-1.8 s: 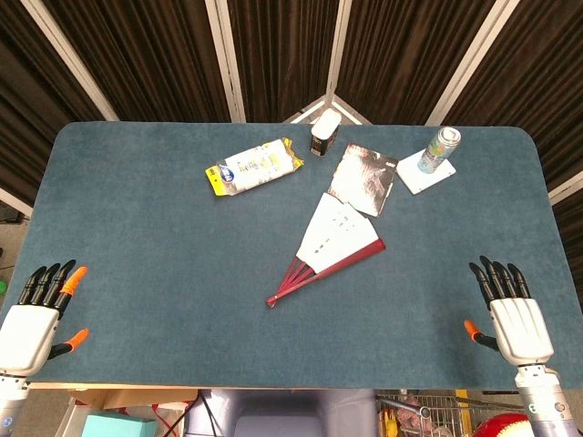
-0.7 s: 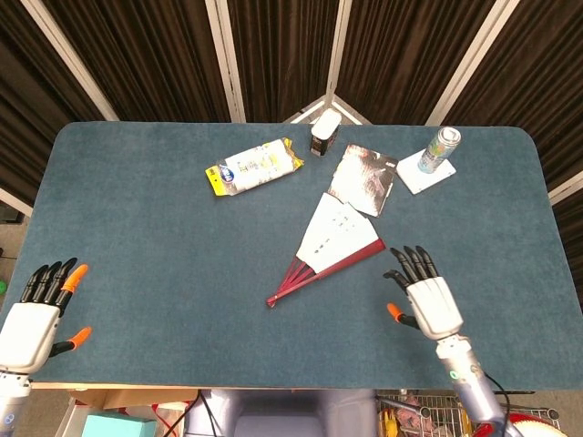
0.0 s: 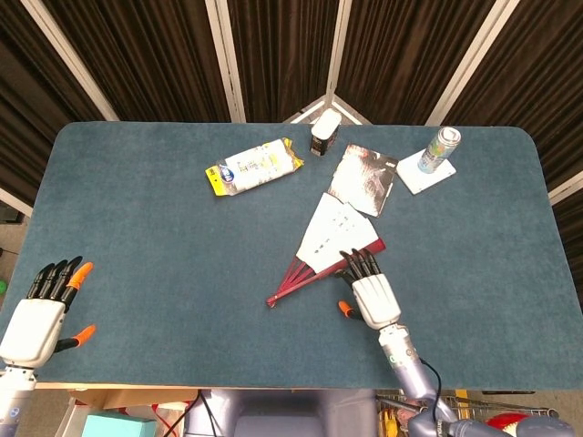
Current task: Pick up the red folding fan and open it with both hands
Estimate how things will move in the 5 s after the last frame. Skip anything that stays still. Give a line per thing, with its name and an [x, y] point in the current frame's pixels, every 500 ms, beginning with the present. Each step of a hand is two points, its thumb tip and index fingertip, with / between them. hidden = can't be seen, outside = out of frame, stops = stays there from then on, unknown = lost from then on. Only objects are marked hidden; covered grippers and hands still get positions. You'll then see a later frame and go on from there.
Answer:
red folding fan: [332, 244] [332, 244] [332, 244] [332, 244] [330, 243] [330, 243] [331, 243] [331, 240] [331, 237] [320, 235] [311, 226]
left robot hand: [94, 326]/[92, 263] [94, 324]/[90, 261] [93, 323]/[90, 261] [93, 323]/[89, 260] [93, 323]/[89, 260] [93, 323]/[89, 260] [92, 323]/[88, 260] [93, 323]/[89, 260] [94, 323]/[89, 260] [104, 310]/[98, 245] [145, 283]/[141, 220]
right robot hand: [340, 302]/[335, 274] [324, 297]/[321, 274] [317, 287]/[315, 273] [312, 283]/[310, 274] [308, 282]/[307, 274] [308, 283]/[307, 274] [308, 283]/[308, 275] [308, 276]/[306, 268] [309, 262]/[307, 254] [309, 234]/[307, 228] [308, 214]/[306, 208]

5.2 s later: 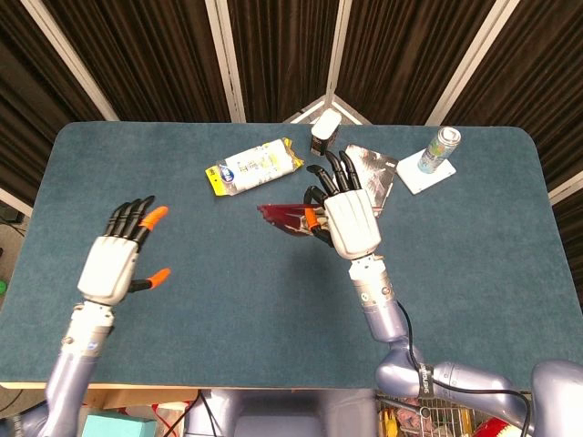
red folding fan: [308, 219] [307, 206] [288, 195] [282, 194] [273, 197] [270, 199] [286, 198] [288, 198] [302, 198] [305, 199] [310, 207]
left robot hand: [169, 269]/[167, 208] [225, 257]/[227, 209] [242, 242]/[243, 200] [245, 228]/[244, 198] [254, 224]/[243, 197] [255, 220]/[243, 204] [234, 212]/[235, 206] [202, 201]/[203, 195] [175, 193]/[177, 187] [178, 196]/[179, 189] [182, 202]/[185, 197]
right robot hand: [308, 208]/[306, 203] [308, 193]/[306, 188] [291, 183]/[290, 178] [287, 182]/[285, 176] [280, 184]/[278, 179] [280, 188]/[278, 181] [302, 194]/[300, 182] [325, 191]/[324, 186] [359, 198]/[359, 193] [374, 207]/[374, 201] [384, 215]/[385, 209]

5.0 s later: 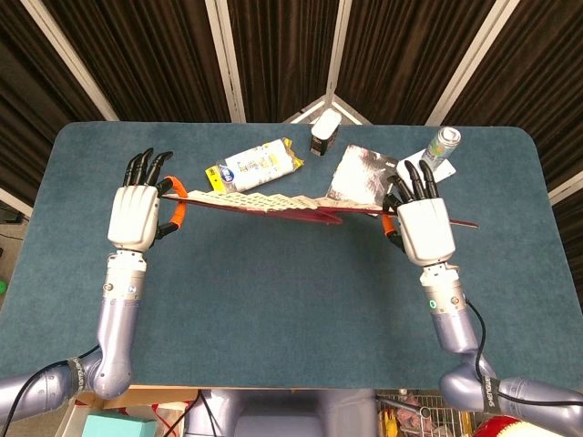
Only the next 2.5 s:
red folding fan: [310, 207] [314, 213] [358, 239] [360, 244] [359, 261] [358, 266]
left robot hand: [182, 202]/[185, 197] [186, 207]/[189, 200] [180, 229]/[177, 187] [175, 231]/[167, 174] [169, 235]/[160, 175] [154, 252]/[144, 189]
right robot hand: [384, 215]/[385, 209] [390, 223]/[391, 218] [399, 251]/[397, 243] [406, 273]/[404, 263] [419, 289]/[415, 272] [424, 303]/[417, 254]

